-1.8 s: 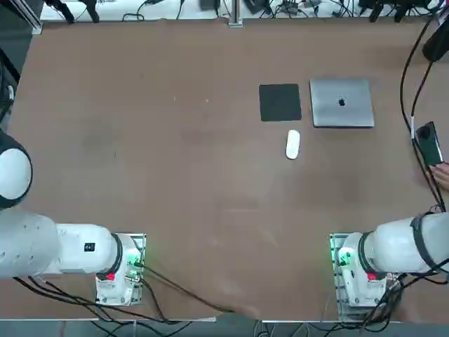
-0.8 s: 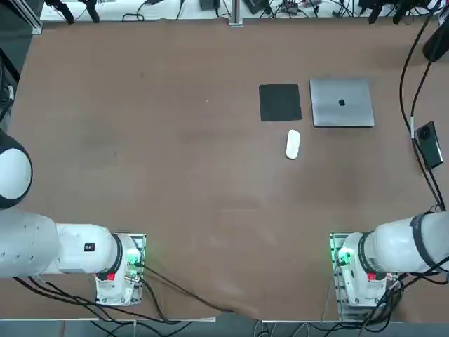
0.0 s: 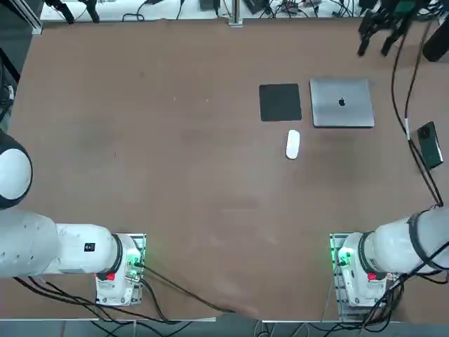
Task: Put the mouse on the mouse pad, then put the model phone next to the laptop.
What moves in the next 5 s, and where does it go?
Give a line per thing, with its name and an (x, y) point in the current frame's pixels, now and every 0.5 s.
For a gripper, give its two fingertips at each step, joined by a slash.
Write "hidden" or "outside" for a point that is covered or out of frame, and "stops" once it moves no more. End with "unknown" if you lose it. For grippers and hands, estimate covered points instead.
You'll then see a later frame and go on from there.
white computer mouse: (293, 144) (293, 144) (293, 144) (293, 144) (293, 144) (293, 144) (293, 144) (293, 144) (293, 144) (293, 145) (292, 130)
right gripper: (360, 55)/(384, 55) (333, 81)/(355, 84) (306, 108)/(325, 113) (292, 128)/(309, 135) (289, 134)/(306, 141) (286, 136)/(302, 143) (284, 139)/(301, 145) (285, 140)/(301, 147) (285, 142)/(302, 148) (286, 143)/(301, 150) (284, 128)/(300, 135)

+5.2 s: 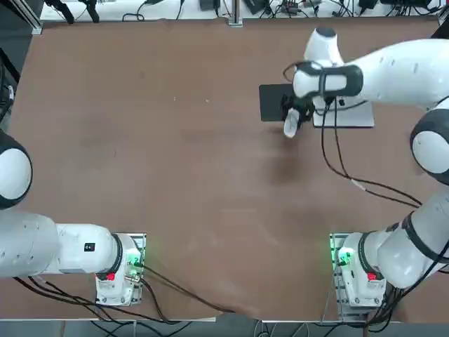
white computer mouse: (292, 122) (287, 109) (283, 95) (283, 97) (284, 99) (285, 99) (284, 98) stops
right gripper: (283, 121)/(299, 128) (279, 107)/(294, 114) (275, 93)/(290, 100) (276, 97)/(291, 101) (276, 100)/(293, 101) (279, 97)/(296, 99) (286, 84)/(304, 86) (294, 71)/(312, 73) (343, 56)/(363, 60) (406, 64)/(426, 71) (434, 98)/(448, 106)

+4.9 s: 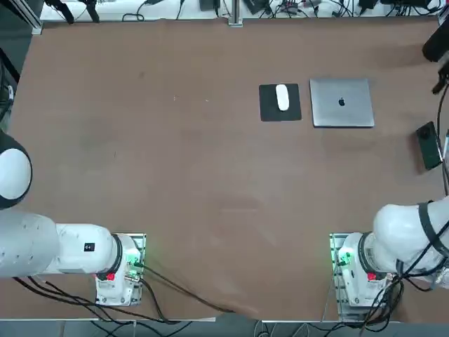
dark green model phone: (429, 145) (429, 145) (429, 145) (429, 145) (429, 145) (427, 143) (420, 128) (410, 97) (397, 98) (391, 99) (388, 101)
right gripper: (434, 93)/(448, 100) (433, 114)/(448, 123) (433, 137)/(448, 142) (430, 143)/(445, 146) (424, 145)/(438, 146) (421, 144)/(435, 144) (415, 127)/(427, 127) (404, 97)/(416, 96) (391, 99)/(403, 97) (385, 100)/(398, 98) (382, 101)/(395, 99)

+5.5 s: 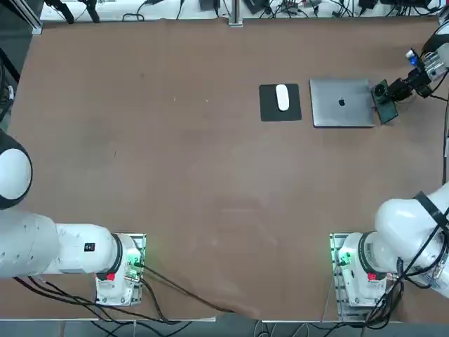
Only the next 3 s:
right gripper: (380, 102)/(391, 100) (393, 94)/(404, 94) (404, 73)/(419, 76) (393, 44)/(412, 46) (373, 21)/(396, 21) (371, 20)/(394, 18) (368, 20)/(392, 18)

